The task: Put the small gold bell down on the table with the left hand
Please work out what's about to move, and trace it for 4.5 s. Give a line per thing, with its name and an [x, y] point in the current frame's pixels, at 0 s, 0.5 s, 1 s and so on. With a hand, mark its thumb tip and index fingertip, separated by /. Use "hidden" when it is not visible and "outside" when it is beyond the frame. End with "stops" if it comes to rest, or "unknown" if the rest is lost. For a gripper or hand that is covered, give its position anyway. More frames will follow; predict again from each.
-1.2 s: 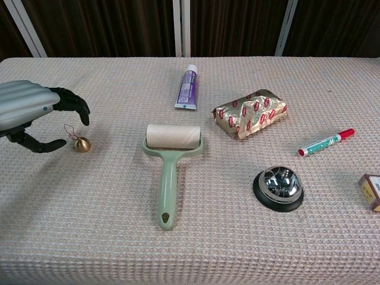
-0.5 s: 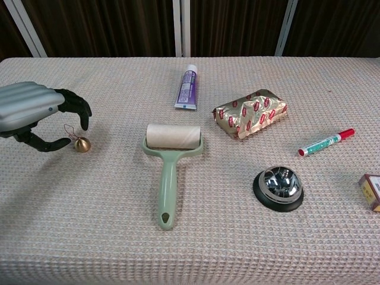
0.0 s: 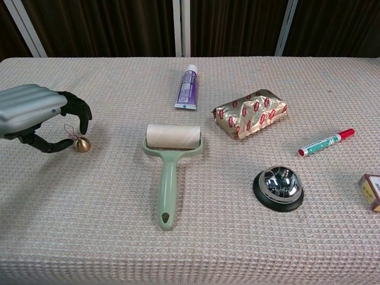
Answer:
small gold bell: [82, 144] [82, 144] [82, 144] [82, 143] [58, 92] [57, 90] [58, 115] [58, 134] stops
left hand: [72, 141]/[83, 133] [75, 142]/[82, 136] [76, 141]/[80, 138] [77, 137]/[79, 134] [53, 85]/[54, 82] [50, 83]/[51, 80] [52, 109]/[53, 106] [54, 129]/[56, 125] [56, 135]/[77, 112] [12, 123]/[30, 68]

